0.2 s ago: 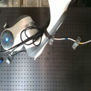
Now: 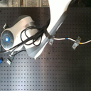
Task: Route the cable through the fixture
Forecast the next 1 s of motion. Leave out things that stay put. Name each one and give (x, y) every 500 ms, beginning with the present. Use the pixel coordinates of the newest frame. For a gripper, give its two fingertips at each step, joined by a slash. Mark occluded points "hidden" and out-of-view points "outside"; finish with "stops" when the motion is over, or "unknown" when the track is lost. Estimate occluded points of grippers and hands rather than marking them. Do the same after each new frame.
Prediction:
white cable: (47, 39) (47, 38) (46, 36)
robot's right gripper: (25, 43)/(26, 43) (26, 41)/(27, 40) (26, 38)/(27, 38)

